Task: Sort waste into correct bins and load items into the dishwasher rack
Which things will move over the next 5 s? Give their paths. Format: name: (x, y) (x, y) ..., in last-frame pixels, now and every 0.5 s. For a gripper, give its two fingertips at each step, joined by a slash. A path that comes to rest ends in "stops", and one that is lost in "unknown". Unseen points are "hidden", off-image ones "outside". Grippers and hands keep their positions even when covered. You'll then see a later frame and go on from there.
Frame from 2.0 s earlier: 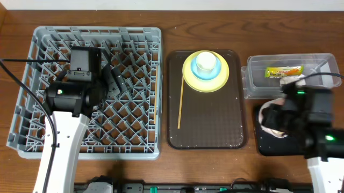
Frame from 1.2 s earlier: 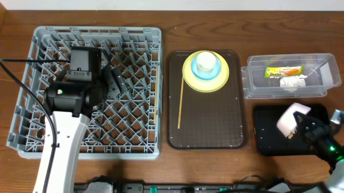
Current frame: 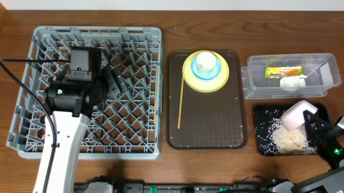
pale pink bowl: (299, 115) (293, 116) (255, 111) (217, 106) (207, 110) (207, 115) stops
robot's left gripper: (92, 91)/(119, 80) (92, 91)/(119, 80) (92, 91)/(119, 80) (92, 91)/(119, 80) (92, 91)/(119, 80) (92, 91)/(119, 80) (92, 91)/(119, 80) (92, 91)/(119, 80) (92, 91)/(119, 80) (99, 80)/(125, 70) (162, 96)/(177, 98)
robot's right gripper: (307, 110)/(307, 110) (303, 109)/(303, 109) (223, 82)/(223, 82) (192, 105)/(192, 105) (193, 112)/(193, 112) (189, 119)/(203, 115) (261, 71)/(288, 77) outside outside stops

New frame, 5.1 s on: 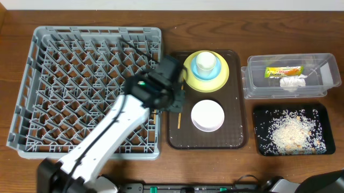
wooden chopstick: (181, 102) (181, 102) (181, 102) (185, 101) (182, 101) (161, 71) (149, 88) (149, 94) stops
yellow plate: (206, 71) (206, 71) (206, 71) (206, 71) (217, 71) stops
light blue bowl: (206, 67) (206, 67) (206, 67) (206, 67) (214, 67) stops
white cup: (206, 63) (206, 63) (206, 63) (206, 63) (214, 63) stops
robot's left gripper: (170, 99)/(181, 102) (177, 104)/(184, 106) (184, 99)/(190, 101) (182, 100)/(188, 102) (184, 100)/(184, 100) (159, 74)/(160, 74) (147, 85)/(149, 85) (146, 87)/(159, 88) (192, 107)/(202, 110) (222, 120)/(230, 126) (222, 125)/(224, 127)

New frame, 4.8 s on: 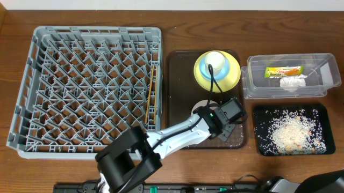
pale pink bowl: (207, 115) (203, 115) (178, 53) (157, 44) (148, 44) (144, 49) (143, 52) hidden hidden (144, 53) (144, 53)
robot's left gripper: (222, 124)/(227, 127) (219, 125)/(219, 125) (184, 48)/(185, 48) (144, 25)/(144, 24) (143, 34)/(142, 30) (113, 35)/(109, 24) (125, 15)/(123, 9) (169, 28)/(172, 16) (190, 69)/(212, 73) (195, 82)/(209, 86) (198, 83)/(204, 84)

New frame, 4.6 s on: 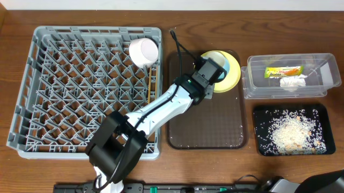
yellow plate: (217, 71) (217, 72) (216, 73) (214, 78) (210, 88) (209, 91) stops
light blue bowl: (214, 67) (214, 68) (214, 68) (211, 72) (208, 81) hidden (207, 84) stops
white cup: (214, 63) (214, 63) (214, 64) (212, 68) (208, 78) hidden hidden hidden (206, 80) (197, 67) (171, 57)
robot's left gripper: (195, 81)/(209, 84) (198, 84)/(204, 85) (197, 83)/(203, 83) (193, 89)/(198, 89) (181, 100)/(191, 102) (208, 80)/(217, 83) (217, 80)/(225, 84) (215, 82)/(223, 86) (213, 84)/(218, 87) (213, 72)/(214, 72) (166, 43)/(166, 43)

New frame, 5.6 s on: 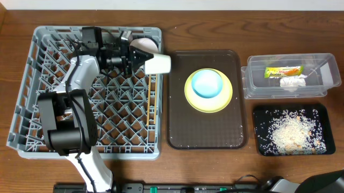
light blue bowl: (207, 84) (207, 84) (207, 84) (207, 84) (207, 84) (207, 84) (207, 84) (206, 84) (190, 83) (155, 82) (146, 89)
white cup: (157, 64) (157, 72) (148, 80) (144, 81) (144, 80) (144, 80) (144, 80) (144, 80) (144, 80) hidden hidden
robot's left gripper: (151, 56)/(151, 56) (151, 65)/(151, 64) (143, 69)/(145, 64) (128, 67)/(132, 55) (123, 64)/(127, 62) (188, 75)/(200, 78) (220, 78)/(231, 83) (218, 89)/(221, 91) (209, 86)/(210, 87) (166, 76)/(167, 76) (149, 87)/(149, 86)

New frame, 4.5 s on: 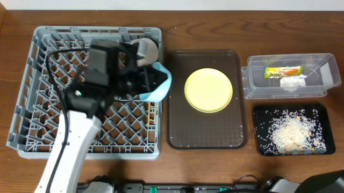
light blue bowl: (155, 82) (146, 89) (137, 96) (138, 99) (142, 102) (142, 104) (142, 104) (142, 104) (142, 104) (142, 105) (136, 113)
robot's left gripper: (166, 76)/(167, 76) (149, 87)/(149, 86) (131, 86)/(131, 85) (139, 90)/(139, 89) (140, 90)/(140, 89) (140, 91)/(140, 91) (137, 89)/(137, 86) (131, 88)/(133, 77) (118, 79)/(118, 78) (153, 96)/(154, 96) (137, 95)/(143, 94)

